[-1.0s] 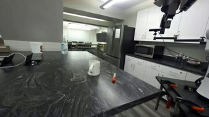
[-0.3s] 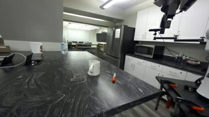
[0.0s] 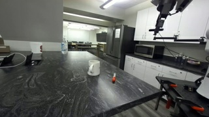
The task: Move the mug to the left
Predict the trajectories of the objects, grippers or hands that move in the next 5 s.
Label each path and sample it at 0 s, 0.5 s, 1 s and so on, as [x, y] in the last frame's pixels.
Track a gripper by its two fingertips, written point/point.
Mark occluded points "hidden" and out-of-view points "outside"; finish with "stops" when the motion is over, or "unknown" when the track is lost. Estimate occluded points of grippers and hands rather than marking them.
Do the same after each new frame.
white mug with cartoon print: [94, 68] [94, 68] [94, 68] [94, 68] [94, 68] [94, 68] [95, 67] [93, 66] [95, 71] [97, 77] [97, 80]
gripper: [156, 33]/[159, 27] [134, 38]/[134, 35] [109, 47]/[106, 46] [95, 55]/[89, 55] [93, 60]/[86, 61] [93, 65]/[89, 65] [92, 65]/[91, 66] [90, 64]/[89, 64] [95, 67]/[95, 67] [98, 76]/[98, 77] [95, 77]/[95, 78]

